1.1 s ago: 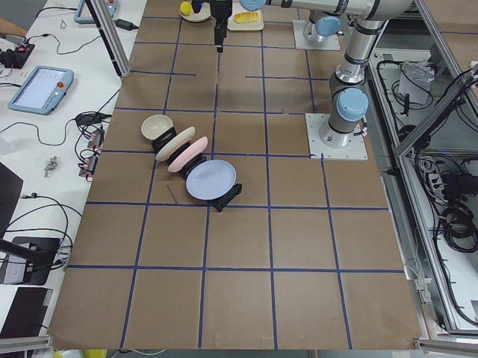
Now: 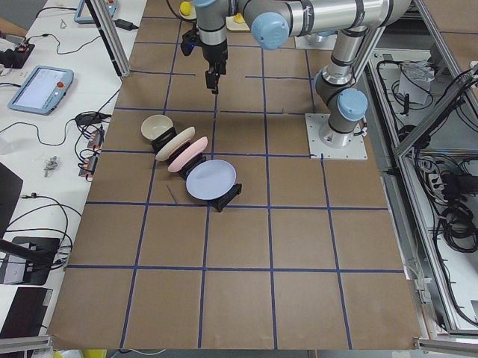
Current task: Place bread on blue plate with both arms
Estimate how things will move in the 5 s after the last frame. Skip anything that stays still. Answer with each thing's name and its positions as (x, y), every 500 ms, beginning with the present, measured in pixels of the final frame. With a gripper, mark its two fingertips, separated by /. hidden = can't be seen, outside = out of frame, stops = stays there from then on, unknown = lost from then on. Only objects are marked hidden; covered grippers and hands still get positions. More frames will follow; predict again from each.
blue plate: (211, 180) (211, 180) (211, 180) (211, 180) (211, 180) (213, 177) (218, 171) (223, 162) (232, 130) (240, 98) (234, 85)
left gripper: (215, 94)/(212, 89) (206, 152)/(203, 148) (198, 196)/(193, 192) (191, 205)/(185, 201) (186, 212)/(180, 208) (187, 208)/(184, 206) (192, 201)/(188, 199) (197, 189)/(194, 187) (205, 153)/(203, 150) (214, 116)/(212, 113) (210, 100)/(209, 98)
right gripper: outside outside (245, 7)/(244, 4) (246, 15)/(245, 11) (247, 22)/(245, 16) (249, 23)/(247, 17) (250, 21)/(249, 16) (251, 19)/(250, 15) outside outside outside

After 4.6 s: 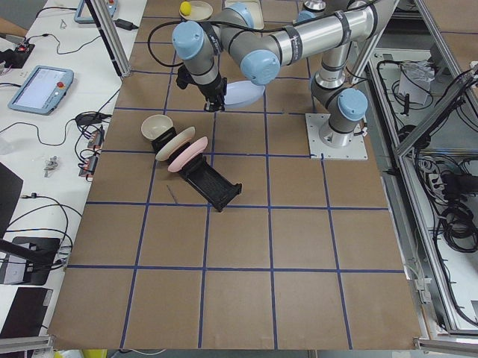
blue plate: (241, 94) (233, 84) (224, 74) (220, 71) (217, 71) stops
left gripper: (215, 111)/(214, 108) (209, 98)/(208, 96) (203, 86)/(202, 83) (199, 81)/(197, 78) (195, 79)/(192, 76) (191, 78)/(187, 74) (200, 73)/(197, 69) (210, 67)/(209, 62) (216, 63)/(216, 59) (218, 62)/(218, 58) (220, 61)/(220, 57)
right gripper: outside outside outside outside outside outside outside (215, 66)/(215, 62) (216, 62)/(216, 58) (217, 55)/(217, 51) (218, 48)/(218, 44)

